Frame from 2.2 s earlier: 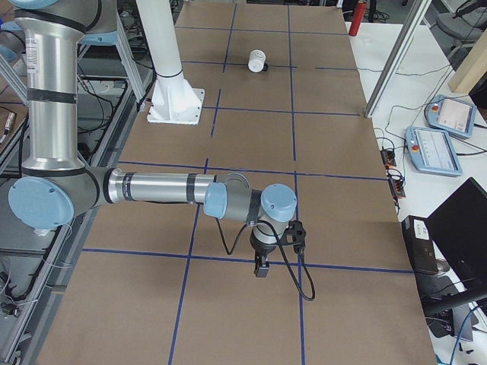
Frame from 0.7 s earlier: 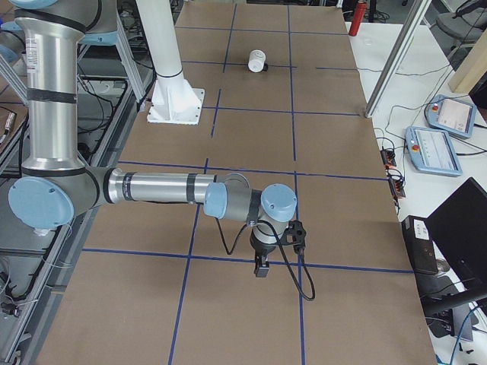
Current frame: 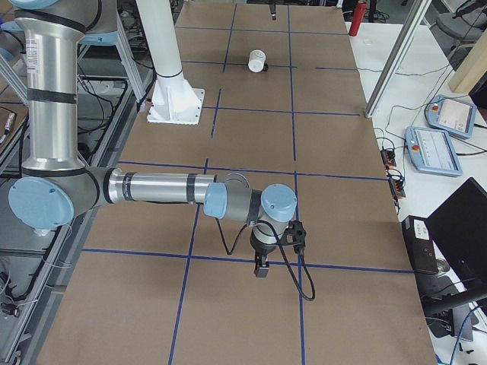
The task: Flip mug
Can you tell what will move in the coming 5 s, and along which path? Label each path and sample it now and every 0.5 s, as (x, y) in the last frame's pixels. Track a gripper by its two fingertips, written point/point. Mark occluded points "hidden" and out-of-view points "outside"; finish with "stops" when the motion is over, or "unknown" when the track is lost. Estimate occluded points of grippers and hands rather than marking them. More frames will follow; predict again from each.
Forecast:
white mug with black handle: (257, 61) (257, 61) (257, 61) (257, 61) (257, 61) (256, 61) (254, 61) (253, 63) (255, 69) (256, 77) (256, 88)
robot's left gripper: (271, 20)/(271, 25) (260, 30)/(261, 33) (253, 37)/(253, 36) (256, 43)/(254, 39) (260, 55)/(259, 50) (256, 61)/(254, 57) (251, 64)/(250, 62) (248, 64)/(248, 63) (249, 69)/(249, 69) (256, 81)/(257, 81) (256, 95)/(256, 96)

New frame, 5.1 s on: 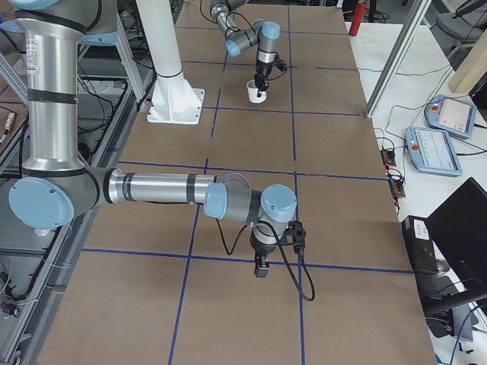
white mug with black handle: (256, 91) (252, 95) (247, 98) (243, 102) stops
robot's left gripper: (256, 100)/(257, 100) (251, 105)/(251, 106) (241, 109)/(241, 110) (241, 100)/(243, 109) (250, 77)/(252, 84) (273, 47)/(272, 54) (281, 16)/(276, 24) outside outside stops

